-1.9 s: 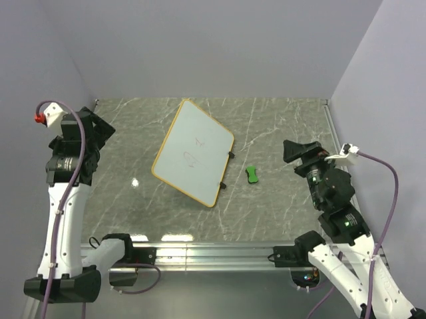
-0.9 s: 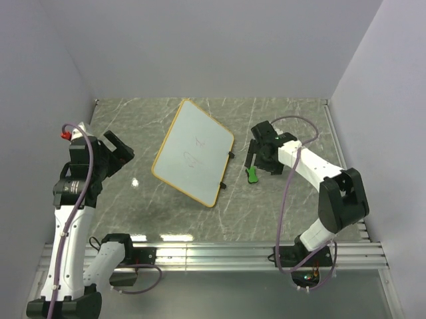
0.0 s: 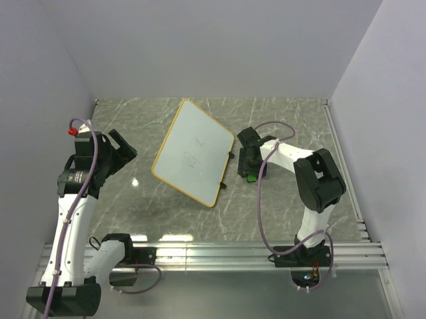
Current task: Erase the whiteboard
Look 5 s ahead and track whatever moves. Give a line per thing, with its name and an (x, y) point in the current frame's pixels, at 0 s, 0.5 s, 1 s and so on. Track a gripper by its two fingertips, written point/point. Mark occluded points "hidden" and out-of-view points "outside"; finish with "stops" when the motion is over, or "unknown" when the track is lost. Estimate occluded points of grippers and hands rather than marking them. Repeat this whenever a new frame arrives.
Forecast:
green eraser: (251, 174) (239, 163) (223, 146) (196, 145) (190, 151) (198, 170) (203, 176) (176, 151) (210, 170) (200, 156) (204, 165)
robot's left gripper: (116, 165)/(134, 150) (121, 160)/(138, 147) (145, 153)/(160, 144) (163, 149)/(167, 147) (166, 148)/(168, 146) (165, 149)/(168, 148) stops
robot's right gripper: (243, 176)/(257, 177) (244, 173)/(251, 174) (231, 142)/(238, 143) (185, 148)/(190, 149) (177, 147)/(183, 149) (197, 174)/(203, 175) (202, 182)/(208, 183) (166, 145)/(172, 146) (207, 172)/(212, 174) (196, 158)/(202, 159) (179, 152)/(184, 154)

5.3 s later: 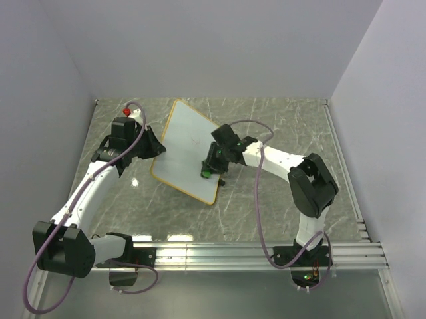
green eraser: (206, 169) (212, 166) (216, 157) (212, 148) (191, 129) (223, 158) (205, 138) (211, 144) (225, 152) (236, 162) (242, 180)
robot's left gripper: (162, 150)/(165, 149) (163, 149)/(166, 149) (163, 150)/(166, 149) (165, 149)/(168, 148) (166, 148)/(169, 148) (167, 148)/(170, 147) (168, 147)/(171, 146) (168, 148)/(171, 148) (169, 148)/(172, 147) (163, 154)/(180, 152) (152, 148)/(174, 144)
robot's right gripper: (203, 171)/(208, 173) (194, 148)/(200, 150) (194, 141)/(199, 144) (214, 153)/(220, 155) (187, 130)/(192, 133) (223, 163)/(228, 166) (198, 134)/(203, 137) (210, 148)/(215, 151) (217, 153)/(222, 156) (245, 154)/(251, 157) (245, 158)/(265, 163)

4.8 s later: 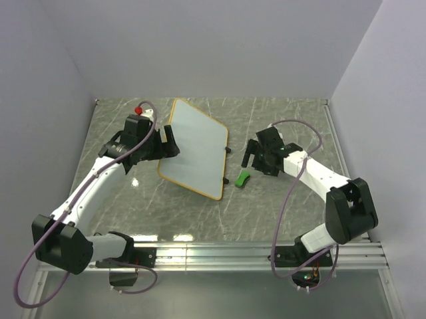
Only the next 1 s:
robot's left gripper: (157, 154)/(179, 150) (138, 145)/(163, 140) (114, 158)/(140, 150)
robot's right gripper: (244, 165)/(264, 172) (253, 149)/(273, 151) (283, 169)/(303, 167)

